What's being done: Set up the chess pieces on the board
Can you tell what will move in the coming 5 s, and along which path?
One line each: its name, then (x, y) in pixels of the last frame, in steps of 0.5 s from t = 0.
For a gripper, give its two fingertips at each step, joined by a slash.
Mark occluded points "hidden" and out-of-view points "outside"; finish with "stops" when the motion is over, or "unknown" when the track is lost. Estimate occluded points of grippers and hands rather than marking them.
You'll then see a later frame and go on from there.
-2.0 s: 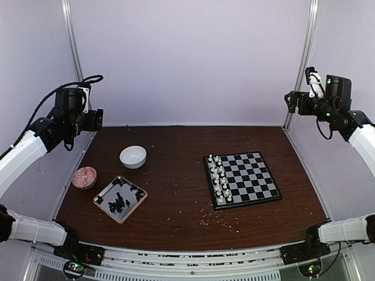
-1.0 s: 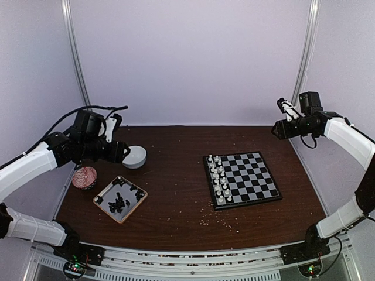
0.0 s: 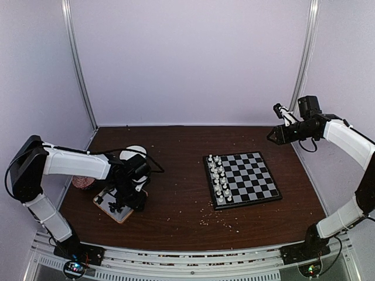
wood-rimmed tray: (120, 199) (127, 198) (135, 196) stops
tall black chess piece: hidden (130, 195) (136, 193) stops
black pawn: hidden (140, 200) (145, 198) stops
black pawn: hidden (134, 200) (139, 198) stops
robot's left gripper: (133, 205)/(143, 209) (150, 197)/(157, 200) (162, 188)/(169, 191) (174, 174)/(184, 179) (187, 184)/(196, 189) (189, 186)/(197, 192) (186, 190)/(195, 196) (187, 190)/(196, 196) (187, 192)/(195, 198) (186, 195)/(194, 201) (184, 194)/(193, 200)
robot's right gripper: (268, 138)/(276, 136) (268, 140)/(276, 138) (265, 141)/(273, 139) (260, 145)/(265, 144) (257, 145)/(261, 143) (259, 151)/(261, 149) (255, 149)/(258, 146) (257, 151)/(259, 148) (259, 156)/(261, 152) (243, 146)/(252, 142) (236, 150)/(251, 153)

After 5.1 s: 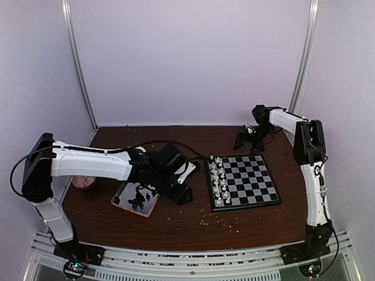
chessboard: (242, 183) (240, 191) (237, 200) (235, 209) (236, 209) (239, 209) (232, 210) (224, 212) (218, 213) stops
white rook: (219, 201) (212, 206) (205, 212) (197, 217) (197, 217) (199, 204) (196, 196) (191, 189) (186, 188) (186, 188) (190, 186)
robot's left gripper: (183, 193)/(192, 200) (180, 192)/(189, 199) (170, 206)/(178, 216) (177, 215)/(183, 227) (187, 213)/(192, 226) (182, 198)/(189, 209) (181, 190)/(188, 201) (178, 178)/(187, 187) (167, 175)/(178, 184) (159, 194)/(167, 200) (170, 194)/(177, 200)
robot's right gripper: (236, 149)/(251, 153) (239, 156)/(254, 163) (243, 172)/(259, 180) (237, 175)/(252, 181) (243, 180)/(257, 184) (248, 182)/(262, 186) (249, 186)/(263, 190) (244, 191)/(257, 195) (238, 190)/(250, 196) (239, 192)/(251, 197) (240, 193)/(251, 198)

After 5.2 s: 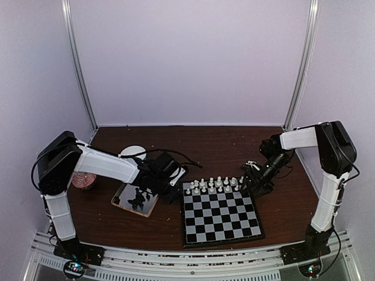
robot's left gripper: (172, 191)/(179, 197) (170, 186)/(179, 193) (185, 164)/(195, 170) (187, 178)/(194, 183) (191, 179)/(195, 183) (192, 182)/(193, 183) (187, 182)/(189, 183) (181, 177)/(187, 182) (146, 182)/(153, 187) (134, 187)/(141, 191) (135, 189)/(140, 191)
robot's right gripper: (241, 193)/(253, 197) (241, 187)/(253, 193) (258, 162)/(269, 160) (258, 160)/(270, 156) (257, 161)/(269, 157) (257, 163)/(268, 160) stops

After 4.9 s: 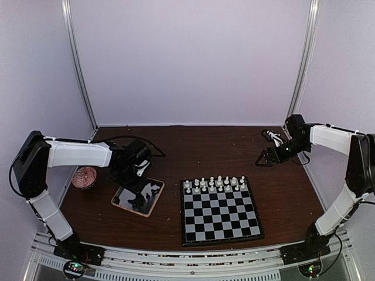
tall black chess piece: (138, 193) (137, 186) (163, 186) (204, 206) (215, 222) (217, 228) (219, 232) stops
robot's left gripper: (135, 188)/(140, 191) (137, 188)/(139, 189) (172, 167)/(173, 169) (216, 209)/(216, 211) (221, 223)/(221, 226) (220, 231)/(219, 234) (221, 229)/(219, 235) (221, 198)/(219, 211) (147, 179)/(153, 186) (145, 189)/(150, 195) (146, 192)/(149, 196)

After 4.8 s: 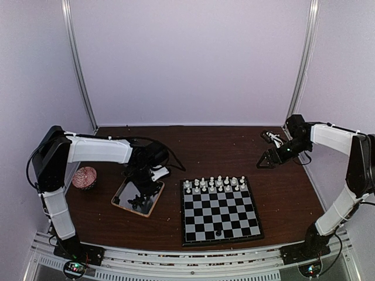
black pawn: (148, 197) (151, 190) (163, 193) (181, 213) (188, 226) stops
robot's left gripper: (146, 190)/(150, 196) (147, 193)/(148, 194) (176, 184)/(176, 185) (189, 213)/(189, 214) (190, 227)/(189, 228) (190, 225)/(190, 228) (190, 221)/(190, 229) (149, 172)/(154, 180) (135, 189)/(140, 195) (139, 193)/(143, 197) (141, 194)/(143, 196)
robot's right gripper: (258, 166)/(268, 162) (258, 166)/(268, 162) (260, 163)/(268, 154) (255, 190)/(265, 173) (254, 189)/(262, 174) (253, 191)/(262, 175) (253, 193)/(261, 177) (253, 194)/(260, 178) (253, 196)/(259, 180) (252, 196)/(258, 180) (252, 198)/(257, 182)

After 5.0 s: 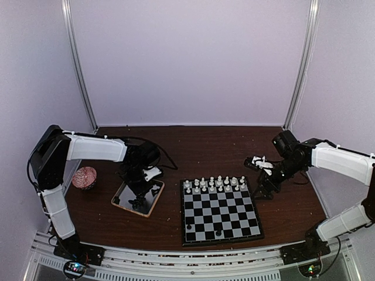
black pawn: (142, 197) (147, 191) (178, 197) hidden hidden hidden hidden hidden hidden hidden hidden
robot's left gripper: (141, 194)/(143, 196) (144, 186)/(144, 187) (190, 198)/(191, 200) (204, 224)/(204, 225) (202, 224)/(202, 226) stops

